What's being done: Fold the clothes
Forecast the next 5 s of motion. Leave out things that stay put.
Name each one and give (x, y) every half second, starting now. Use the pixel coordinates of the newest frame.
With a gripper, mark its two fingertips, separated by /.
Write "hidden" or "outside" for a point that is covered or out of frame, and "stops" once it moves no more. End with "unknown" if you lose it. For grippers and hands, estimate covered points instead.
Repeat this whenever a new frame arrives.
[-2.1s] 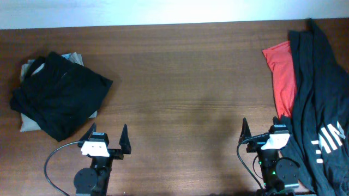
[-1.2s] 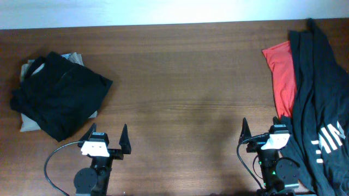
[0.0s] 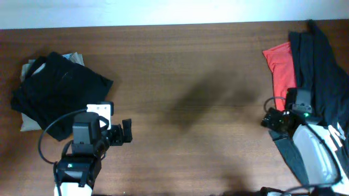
dark Nike T-shirt: (319, 109) (310, 104) (286, 93) (280, 100) (277, 102) (267, 99) (213, 86) (196, 83) (180, 86) (173, 87) (168, 90)
red T-shirt with white print: (297, 93) (298, 100) (300, 117) (296, 116) (294, 116) (287, 116) (257, 120) (244, 119) (269, 113) (278, 116) (296, 125)
robot's left gripper: (101, 122)/(129, 121) (103, 122)/(130, 121) (103, 122)/(130, 121) (111, 120)/(137, 121) (183, 138)/(203, 133) (197, 100)/(197, 100) (117, 62)/(117, 62) (96, 57)/(96, 57) (93, 72)/(93, 72) (63, 60)/(63, 60) (69, 69)/(69, 69)
robot's right gripper: (266, 119)/(292, 132) (275, 140)/(275, 140) (208, 83)/(209, 83) (193, 79)/(215, 73) (285, 84)/(307, 99) (293, 98)/(302, 103) (259, 136)/(259, 136) (246, 127)/(246, 127) (331, 104)/(332, 105) (239, 96)/(240, 96) (342, 118)/(343, 119)

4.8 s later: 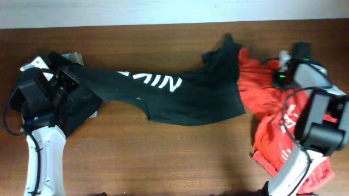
dark Nike T-shirt: (169, 89) (166, 91) (168, 91) (167, 89) (166, 92) (157, 104) (153, 110) (154, 105) (171, 89) (185, 76) (191, 60)
red T-shirt with white print: (284, 120) (314, 133) (316, 131) stops
robot's left gripper: (69, 69)/(69, 69) (80, 48)/(80, 48) (134, 101)/(158, 96) (176, 125)/(196, 116) (172, 113)/(172, 113) (93, 143)/(93, 143) (96, 142)/(96, 142) (102, 123)/(102, 123) (73, 68)/(73, 68) (96, 42)/(96, 42) outside
robot's right gripper: (276, 85)/(277, 85) (298, 68)/(308, 73) (269, 78)/(281, 82) (269, 80)/(281, 83) (268, 80)/(281, 84) (231, 94)/(243, 96) (243, 106)/(257, 111) (261, 76)/(261, 76) (324, 61)/(325, 61) (326, 47)/(326, 47) outside

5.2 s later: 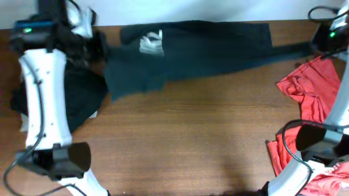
dark Nike T-shirt: (191, 53) (202, 91) (198, 83) (199, 81) (198, 81) (198, 81) (198, 80) (198, 79) (198, 81) (194, 96) (194, 96)
robot's left gripper: (112, 53)/(112, 53) (130, 144)/(130, 144) (118, 100)/(118, 100) (112, 93)/(129, 87) (129, 106)/(147, 101) (125, 114)/(146, 112) (136, 118)/(136, 118) (114, 99)/(128, 94) (123, 113)/(136, 109) (105, 136)/(121, 133) (111, 58)/(131, 55)
robot's right gripper: (317, 49)/(317, 49) (292, 127)/(292, 127) (294, 89)/(294, 89) (284, 74)/(298, 81) (272, 97)/(286, 103) (270, 102)/(284, 109) (270, 102)/(284, 109) (271, 102)/(283, 108) (271, 97)/(281, 100) (287, 130)/(295, 134) (270, 85)/(293, 96)

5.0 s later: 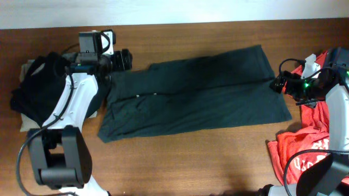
dark Nike T-shirt: (194, 96) (194, 96) (194, 96) (195, 97) (196, 102) (196, 112) stops
robot's left gripper: (111, 58)/(131, 55) (119, 74)/(132, 72) (130, 74)/(130, 74) (130, 75)/(130, 75) (124, 81)/(124, 81) (123, 125)/(133, 122) (139, 103)/(150, 102) (164, 107)/(164, 107) (182, 126)/(188, 127) (130, 132)/(140, 130) (111, 128)/(126, 123)
robot's right gripper: (270, 85)/(293, 96) (260, 87)/(285, 94) (263, 42)/(285, 45) (254, 47)/(256, 47) (279, 61)/(279, 61) (292, 92)/(300, 93) (273, 99)/(287, 103) (271, 98)/(285, 102) (270, 98)/(285, 103) (269, 98)/(286, 104) (252, 108)/(269, 111)

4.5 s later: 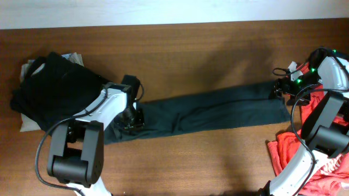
dark Nike T-shirt: (196, 113) (197, 111) (193, 111) (178, 111) (178, 111) (177, 111) (176, 111) (176, 112) (174, 113) (172, 114) (171, 113)
robot's left gripper: (130, 132)/(140, 130) (111, 128)/(126, 123) (110, 119)/(125, 114) stops
robot's right gripper: (269, 98)/(286, 104) (252, 108)/(269, 111) (276, 96)/(277, 96) (198, 101)/(215, 98) (209, 93)/(213, 93) (191, 103)/(206, 99) (200, 119)/(203, 118) (192, 94)/(196, 93) (196, 109)/(208, 106) (193, 99)/(195, 99) (185, 118)/(196, 114)

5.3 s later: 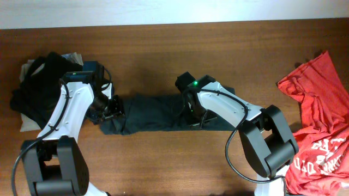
dark Nike T-shirt: (171, 113) (171, 113) (172, 113) (165, 114) (173, 112) (172, 112) (179, 107) (179, 106) (179, 107) (175, 114) (172, 121)
robot's left gripper: (109, 122)/(125, 117) (110, 122)/(125, 117) (105, 113)/(127, 108) (113, 115)/(114, 115) (177, 98)/(177, 98) (136, 83)/(151, 82) (148, 117)/(160, 116) (148, 117)/(160, 116) (146, 87)/(160, 85) (150, 92)/(163, 93) (138, 88)/(158, 88)
robot's right gripper: (199, 125)/(199, 125) (193, 97)/(199, 95) (200, 91)/(221, 86) (215, 86)/(237, 84) (237, 86)/(260, 85) (204, 108)/(221, 102) (217, 95)/(233, 93) (189, 112)/(202, 109) (217, 123)/(233, 122) (211, 125)/(228, 125) (207, 124)/(226, 122)

